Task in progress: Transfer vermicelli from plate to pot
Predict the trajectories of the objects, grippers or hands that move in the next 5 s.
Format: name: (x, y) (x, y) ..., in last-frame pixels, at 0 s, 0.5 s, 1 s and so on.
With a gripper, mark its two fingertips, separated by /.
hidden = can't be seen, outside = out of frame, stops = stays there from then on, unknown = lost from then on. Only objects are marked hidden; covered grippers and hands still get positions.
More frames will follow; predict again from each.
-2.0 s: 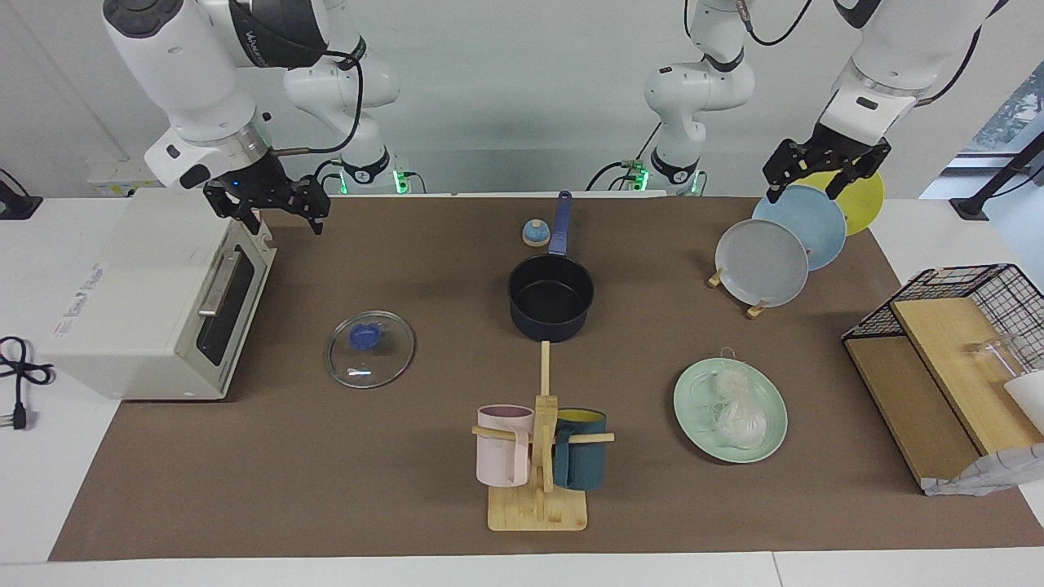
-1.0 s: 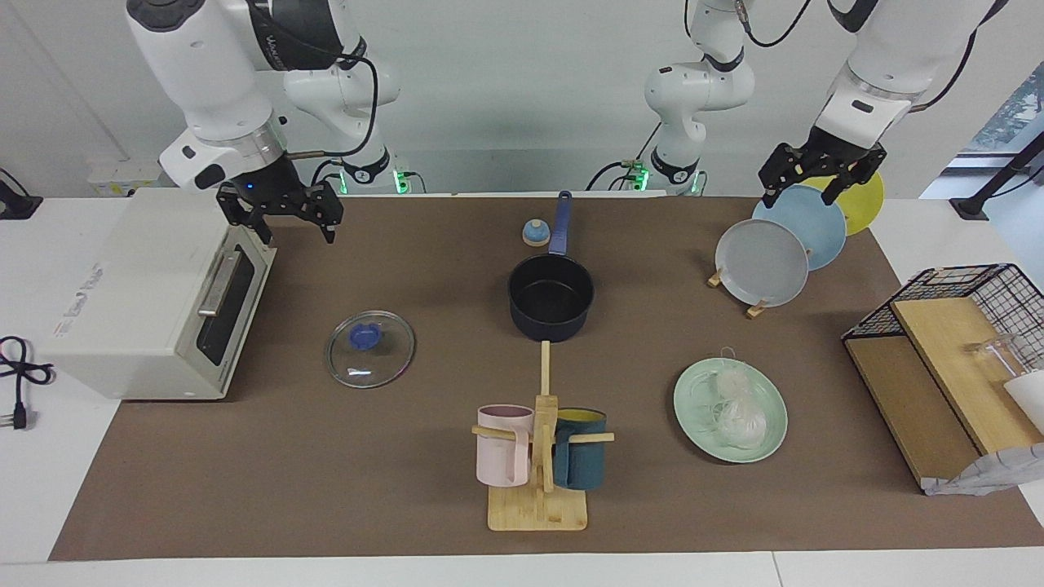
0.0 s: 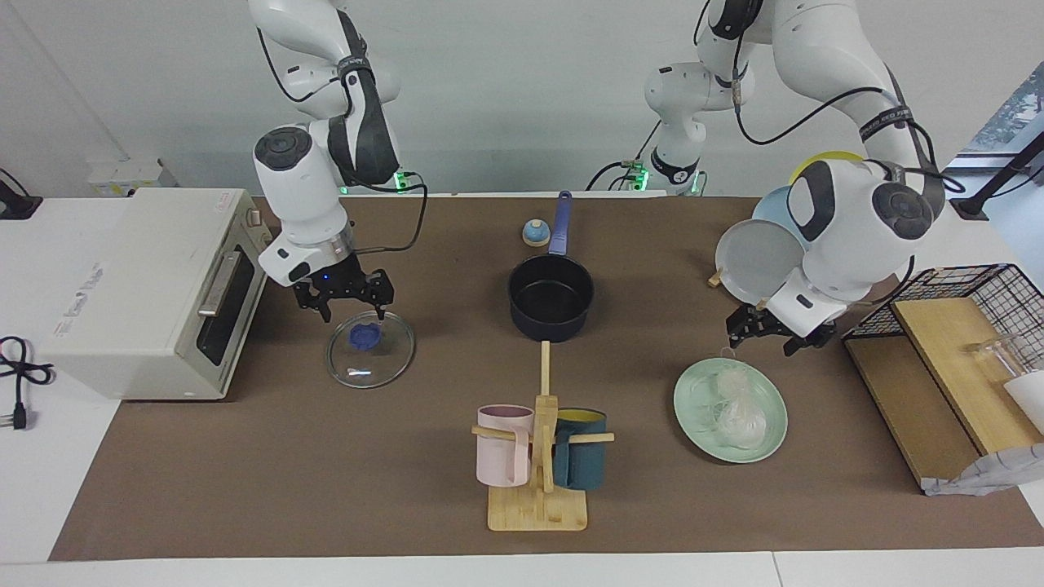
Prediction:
white vermicelli bundle: (737, 409) (738, 412) (739, 414) (736, 417) (725, 392) (659, 320) (565, 273) (558, 291) (555, 301) stops
glass lid with blue knob: (369, 349) (369, 349) (369, 349) (369, 349) (369, 349) (369, 349) (369, 349) (370, 348) (378, 335) (457, 304) (528, 281)
robot's left gripper: (738, 343)/(788, 350) (715, 390)/(764, 400) (714, 400)/(763, 412) (715, 400)/(755, 412) (729, 394)/(744, 398) (650, 291)/(664, 291) (544, 262)/(556, 262) (547, 287)/(559, 287) (556, 282)/(593, 281) (673, 248)/(724, 244) (758, 230)/(812, 230)
robot's right gripper: (330, 319)/(379, 317) (339, 331)/(386, 328) (343, 341)/(389, 337) (345, 341)/(390, 337) (345, 342)/(390, 335) (350, 343)/(386, 336) (352, 344)/(383, 337) (352, 342)/(384, 336) (359, 327)/(392, 319) (435, 295)/(469, 290) (516, 267)/(549, 264)

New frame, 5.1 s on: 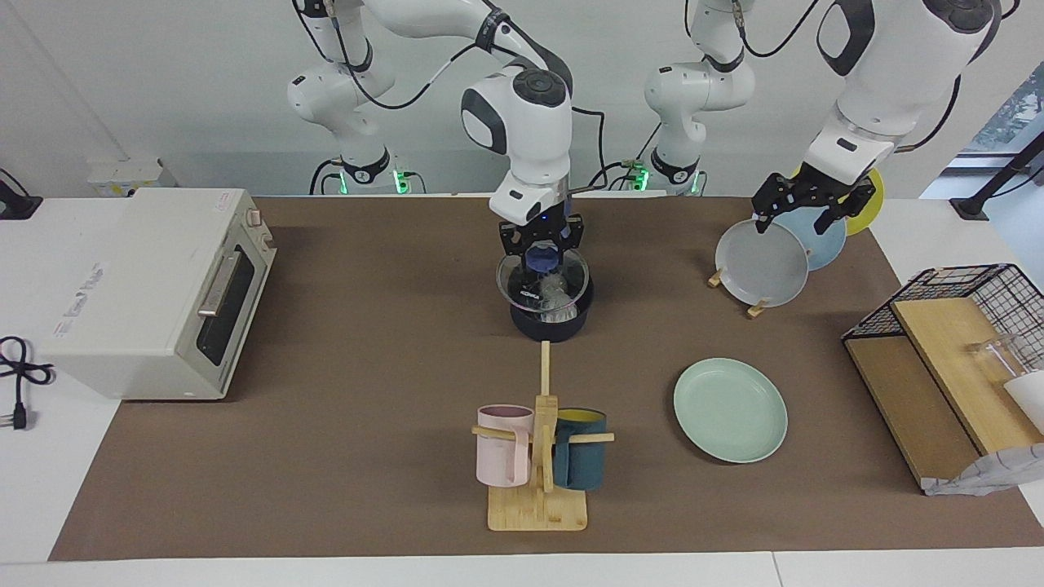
robot's left gripper: (764, 230)/(818, 230) (768, 227)/(824, 228) (776, 223)/(833, 225) (776, 222)/(833, 225) (771, 222)/(828, 225) (758, 220)/(816, 224) (756, 219)/(814, 223) (757, 218)/(815, 222) (742, 216)/(799, 217) (753, 190)/(810, 189) (757, 199)/(811, 197)
robot's right gripper: (526, 267)/(558, 263) (535, 274)/(566, 271) (535, 276)/(565, 274) (535, 277)/(566, 274) (535, 277)/(566, 275) (535, 277)/(566, 275) (529, 277)/(572, 274) (486, 281)/(536, 281) (370, 241)/(429, 241) (289, 220)/(348, 221) (266, 220)/(325, 219)

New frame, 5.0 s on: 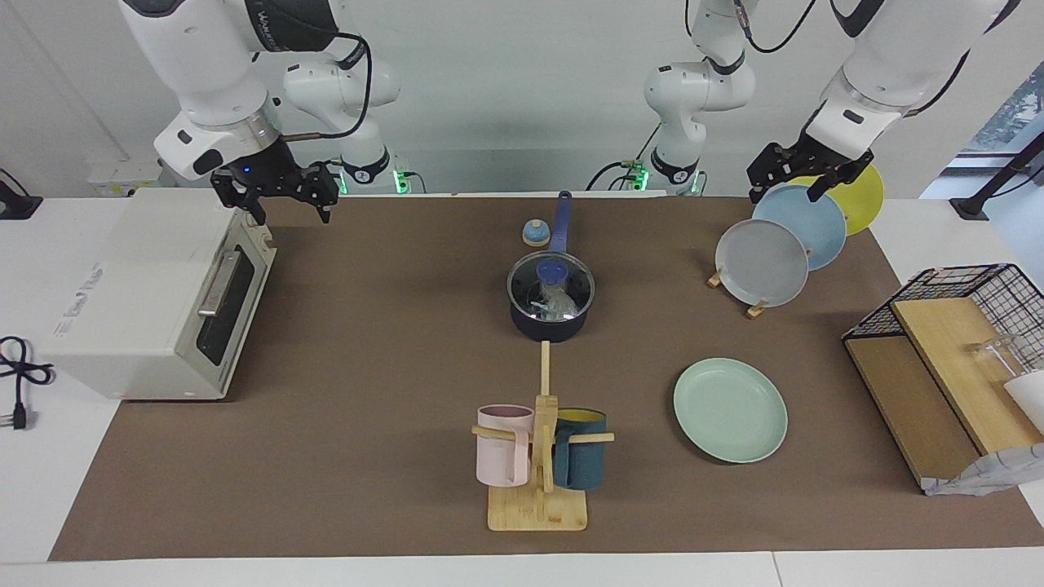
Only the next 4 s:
robot's right gripper: (264, 221)/(323, 219) (250, 225)/(310, 222) (233, 225)/(293, 223) (228, 225)/(287, 223) stops

